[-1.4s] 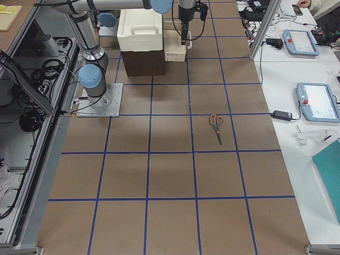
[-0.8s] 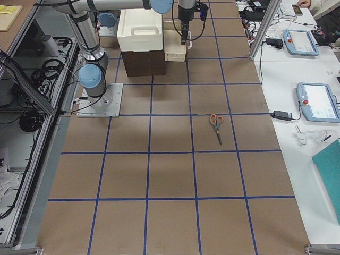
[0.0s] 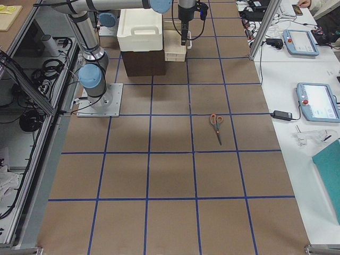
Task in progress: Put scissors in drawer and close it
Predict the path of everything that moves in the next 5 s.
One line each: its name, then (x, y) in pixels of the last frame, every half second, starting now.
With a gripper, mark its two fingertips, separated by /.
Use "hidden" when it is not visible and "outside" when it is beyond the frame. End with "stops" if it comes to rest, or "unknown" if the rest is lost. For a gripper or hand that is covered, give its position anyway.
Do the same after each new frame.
robot's right gripper: (184, 35)/(183, 45) (184, 35)/(184, 45) (184, 35)/(183, 45) (183, 37)/(186, 47) (187, 54)/(198, 64) (197, 84)/(213, 90) (205, 108)/(221, 112) (205, 118)/(221, 117) (209, 124)/(224, 122) (211, 128)/(225, 125) (211, 129)/(224, 126)

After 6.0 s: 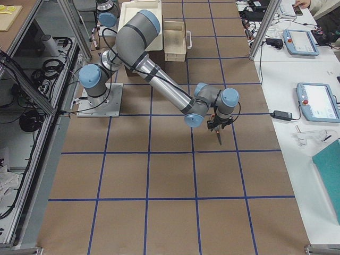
orange-handled scissors: (217, 126) (217, 126) (214, 107) (211, 87) (206, 66) (195, 42) (186, 34) (178, 30) (176, 35) (176, 38) (175, 40)
robot's right gripper: (212, 130)/(222, 128) (215, 129)/(219, 128) (216, 124)/(221, 123) (213, 102)/(218, 101) (205, 67)/(210, 67) (193, 45)/(198, 45) (183, 33)/(187, 33) (177, 34)/(181, 34) (174, 36)/(178, 36) (173, 37)/(177, 37) (171, 33)/(184, 33)

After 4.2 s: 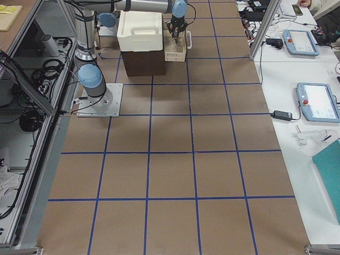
orange-handled scissors: (176, 37) (176, 39) (175, 40) (175, 40) (175, 40) (175, 40) (175, 40) (174, 40) (172, 40) (170, 40) (166, 39)
wooden drawer with white handle: (175, 41) (175, 41) (175, 41) (175, 41) (175, 41) (175, 41) (175, 41) (174, 41) (172, 41) (170, 40) (166, 40)
robot's left gripper: outside outside outside outside (191, 0)/(194, 8) (202, 15)/(204, 23) (203, 30)/(204, 38) (199, 37)/(200, 45) (191, 36)/(192, 45) (186, 34)/(187, 42) (182, 33)/(182, 41)
robot's right gripper: (173, 37)/(177, 37) (173, 36)/(179, 36) (172, 31)/(186, 32) (181, 29)/(193, 34) (183, 32)/(188, 42) (183, 34)/(186, 45) (181, 33)/(184, 44) (179, 33)/(182, 43) stops

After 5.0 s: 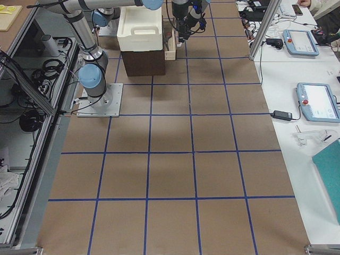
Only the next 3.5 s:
wooden drawer with white handle: (166, 40) (162, 39) (158, 38) (154, 38) stops
robot's left gripper: (181, 33)/(182, 41) (178, 32)/(179, 40) (173, 30)/(174, 39) (169, 28)/(169, 36) (183, 31)/(183, 39) (194, 8)/(194, 16) outside outside

